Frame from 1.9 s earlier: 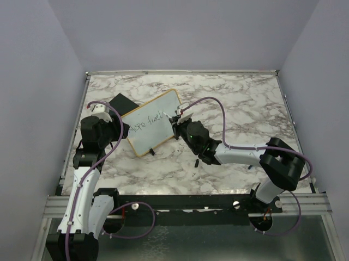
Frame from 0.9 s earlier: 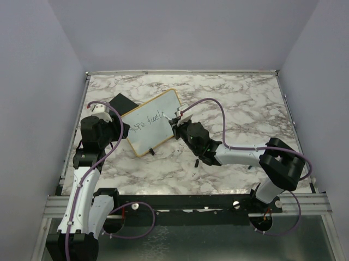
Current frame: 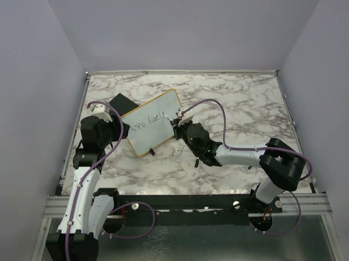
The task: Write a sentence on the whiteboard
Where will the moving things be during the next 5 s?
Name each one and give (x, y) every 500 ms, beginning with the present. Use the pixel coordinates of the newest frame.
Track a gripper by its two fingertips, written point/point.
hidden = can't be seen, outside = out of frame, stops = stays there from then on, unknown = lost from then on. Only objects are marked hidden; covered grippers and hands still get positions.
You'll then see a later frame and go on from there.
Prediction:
white marker pen: (173, 122) (173, 122) (173, 122) (173, 124) (175, 124) (179, 122) (181, 120) (185, 115) (181, 116) (178, 115) (176, 114)
robot's right gripper: (172, 120)/(174, 119) (173, 121)/(175, 120) (172, 122)/(174, 121) (171, 123)/(172, 122) (171, 124)/(173, 123) (177, 120)/(179, 119) (180, 119)/(182, 118) (184, 114)/(186, 113) (180, 114)/(181, 113) (177, 114)/(178, 113) (175, 113)/(176, 112)

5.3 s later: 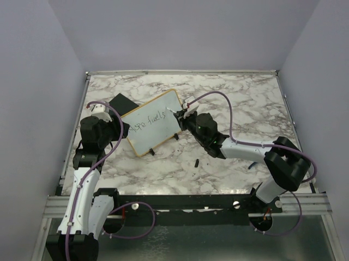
white marker pen: (176, 114) (177, 116) (178, 118) (178, 120) stops
robot's right gripper: (175, 113)/(176, 112) (176, 115)/(177, 114) (177, 118)/(178, 118) (177, 120)/(179, 119) (177, 118)/(179, 117) (177, 118)/(179, 117) (178, 119)/(179, 118) (178, 120)/(179, 119) (181, 116)/(182, 115) (179, 119)/(181, 118) (179, 118)/(180, 118)

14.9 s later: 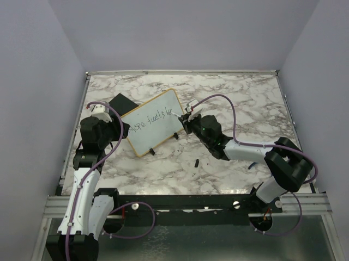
white marker pen: (181, 117) (182, 117) (182, 116) (182, 115) (182, 116) (183, 117) (185, 117) (186, 116) (188, 115) (189, 113) (186, 114)
robot's right gripper: (180, 117)/(181, 116) (181, 116)/(182, 115) (181, 115)/(182, 114) (181, 114)/(182, 113) (181, 116)/(183, 115) (182, 116)/(183, 116) (183, 116)/(185, 116) (185, 114)/(187, 113) (186, 114)/(188, 113) (188, 112)/(189, 111) (185, 113)/(186, 112)

